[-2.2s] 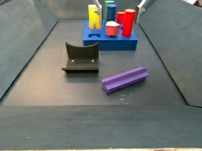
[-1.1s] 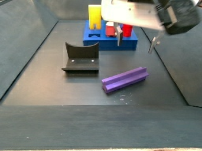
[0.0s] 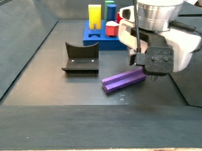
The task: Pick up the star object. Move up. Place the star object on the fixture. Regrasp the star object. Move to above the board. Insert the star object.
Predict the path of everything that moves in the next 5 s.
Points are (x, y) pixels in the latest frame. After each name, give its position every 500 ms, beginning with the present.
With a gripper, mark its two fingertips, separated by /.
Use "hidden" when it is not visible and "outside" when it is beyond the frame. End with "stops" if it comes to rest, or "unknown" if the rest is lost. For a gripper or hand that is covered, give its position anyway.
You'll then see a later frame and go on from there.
purple star-shaped peg: (125, 80) (125, 80) (125, 80) (123, 78) (122, 77) (121, 76) (122, 71) (122, 63) (123, 54) (125, 44) (127, 30)
gripper: (132, 65)/(152, 79) (130, 67)/(149, 81) (120, 70)/(136, 85) (118, 73)/(131, 87) (122, 76)/(128, 83) (121, 76)/(127, 83) (120, 71)/(126, 78) (121, 63)/(128, 70) (122, 55)/(129, 61) (124, 44)/(131, 51) (126, 31)/(135, 37)

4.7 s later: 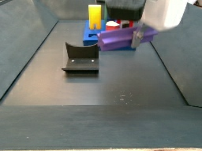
purple star-shaped peg: (127, 38) (127, 24) (111, 27) (99, 26) (87, 24) (82, 18) (80, 15) (82, 20) (83, 31) (82, 45) (81, 47)
gripper: (125, 39)/(133, 45) (124, 27)/(133, 33) (108, 29)/(118, 33) (95, 30)/(107, 33) (82, 26)/(95, 27) (75, 15)/(87, 17) (75, 14)/(87, 15) (75, 14)/(87, 14) (78, 29)/(89, 28) (77, 45)/(87, 45) (72, 47)/(90, 47)

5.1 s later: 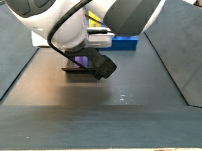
gripper: (70, 47)/(92, 47) (67, 34)/(91, 34) (64, 19)/(90, 19) outside outside outside outside outside outside outside (68, 13)/(94, 11)

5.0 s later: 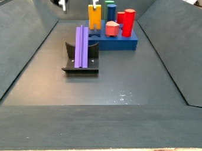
purple star-shaped peg: (81, 47) (81, 47) (82, 47) (72, 33) (62, 15) (60, 2) (78, 1) hidden hidden hidden (128, 6)
gripper: (68, 13)/(94, 11) (70, 28)/(93, 26) (75, 38)/(89, 37) (69, 25)/(79, 25) (59, 5)/(70, 5) outside outside outside outside outside outside

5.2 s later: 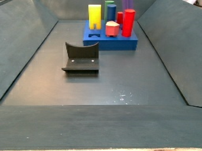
purple star-shaped peg: (128, 6) (127, 9) (127, 11) (129, 12) (128, 13) (126, 13) stops
gripper: outside (119, 2)/(128, 1) (121, 3)/(130, 1) (125, 2)/(133, 0) (124, 1)/(132, 1) (120, 3)/(128, 3) outside outside outside (121, 1)/(129, 2) (123, 1)/(130, 2)

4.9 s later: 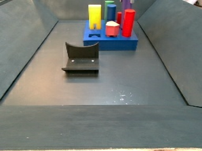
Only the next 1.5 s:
gripper: (123, 1)/(130, 2) (121, 1)/(129, 3) (121, 3)/(129, 4) (119, 10)/(127, 11)

